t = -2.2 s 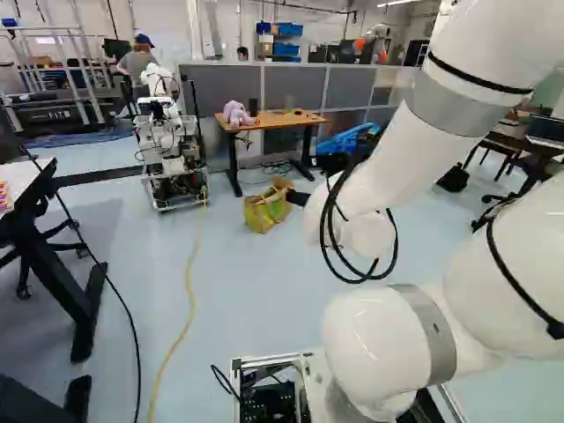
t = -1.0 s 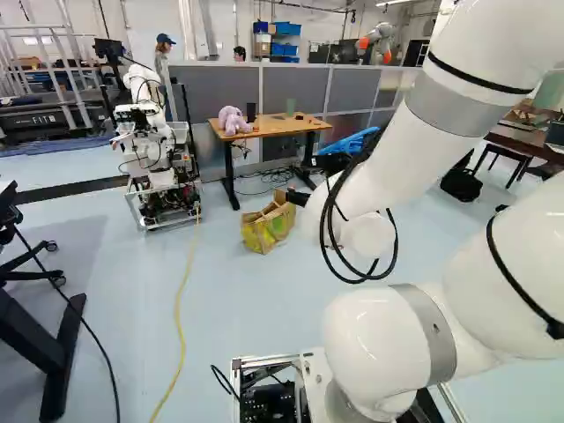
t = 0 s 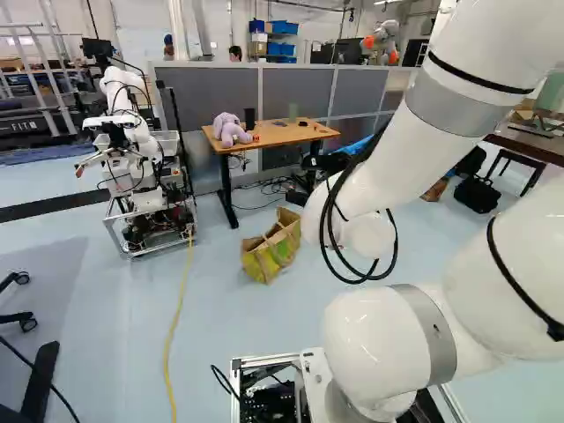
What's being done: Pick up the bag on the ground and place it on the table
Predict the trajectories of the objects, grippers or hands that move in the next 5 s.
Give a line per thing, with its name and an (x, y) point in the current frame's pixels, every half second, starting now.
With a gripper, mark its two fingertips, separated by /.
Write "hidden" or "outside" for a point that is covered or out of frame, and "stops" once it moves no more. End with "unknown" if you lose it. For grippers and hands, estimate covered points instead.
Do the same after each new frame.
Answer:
yellow-green burlap tote bag: (271, 246) (277, 262) (283, 279) (290, 293) (292, 298) stops
robot's right gripper: (292, 190)/(330, 188) (292, 190)/(330, 188) (292, 190)/(330, 188) (291, 189)/(329, 188) (290, 189)/(326, 188) (292, 201)/(327, 203) (291, 214)/(325, 220) (286, 230)/(320, 238) (285, 233)/(317, 241) (285, 239)/(316, 247) (284, 246)/(315, 253)

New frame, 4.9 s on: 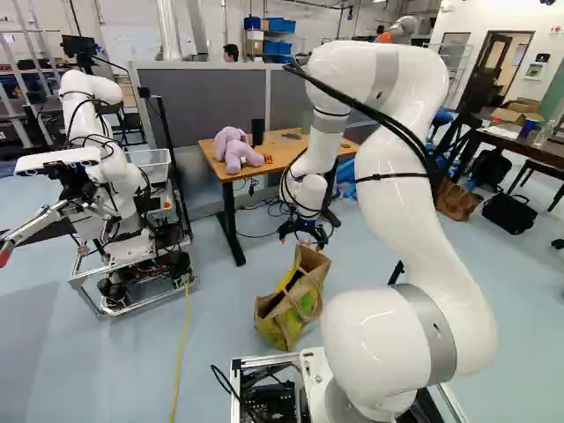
robot's right gripper: (285, 244)/(315, 252) (284, 250)/(314, 258) (285, 253)/(312, 267) (285, 258)/(310, 274) (285, 264)/(309, 279) (284, 269)/(309, 284) (284, 274)/(308, 289) (283, 279)/(307, 294) (283, 284)/(306, 298) (282, 288)/(305, 303) (285, 293)/(302, 305)

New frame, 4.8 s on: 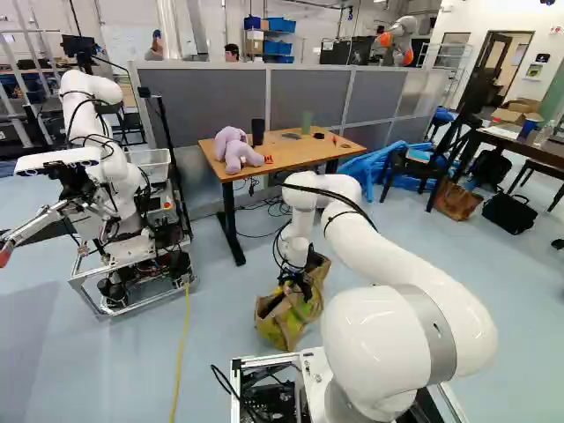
yellow-green burlap tote bag: (292, 301) (294, 304) (294, 303) (295, 300) (295, 296) (296, 292) (297, 287) (298, 282) (299, 277) (299, 272) (298, 267)
robot's right gripper: (283, 291)/(304, 305) (289, 297)/(297, 303) (293, 299)/(293, 299) (293, 294)/(294, 295) (294, 290)/(295, 290) (294, 285)/(295, 286) (295, 280)/(296, 281) (296, 275)/(296, 276) (296, 270)/(297, 270) (296, 266)/(297, 266) (296, 260)/(297, 260)

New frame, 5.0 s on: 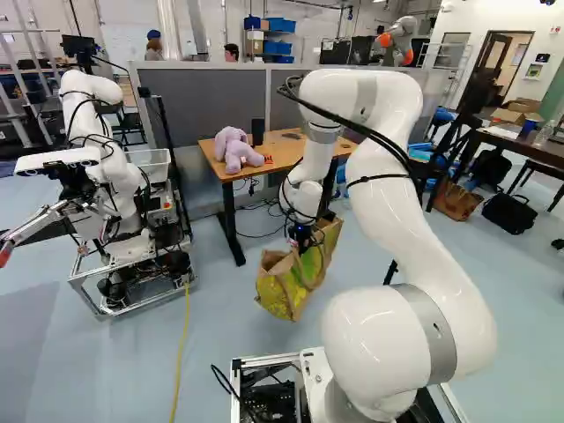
yellow-green burlap tote bag: (298, 267) (299, 257) (302, 247) (306, 238) (308, 229) (308, 220) (311, 215) (313, 210) (319, 204) (325, 199) (328, 195)
robot's right gripper: (296, 260)/(297, 260) (297, 250)/(297, 251) (299, 241)/(300, 241) (303, 232)/(304, 232) (306, 222)/(307, 222) (307, 213)/(308, 213) (309, 206)/(310, 206) (312, 199)/(314, 200) (318, 194)/(320, 194) (325, 190)/(326, 190) (325, 185)/(326, 185)

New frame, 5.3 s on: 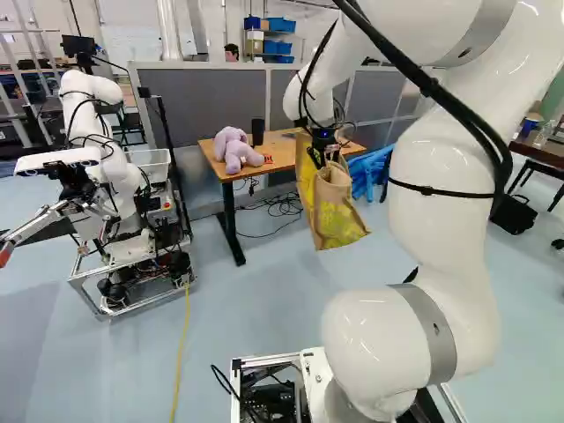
yellow-green burlap tote bag: (330, 192) (334, 185) (337, 176) (337, 166) (338, 154) (342, 143) (355, 132) (358, 129) (341, 135) (320, 143) (313, 141)
robot's right gripper: (327, 181)/(328, 181) (332, 174)/(333, 174) (335, 165)/(336, 165) (335, 155)/(336, 154) (336, 144)/(338, 143) (342, 130)/(343, 130) (357, 118)/(358, 117) (358, 114)/(359, 113) (344, 122)/(345, 121) (322, 128)/(323, 128) (313, 129)/(315, 129)

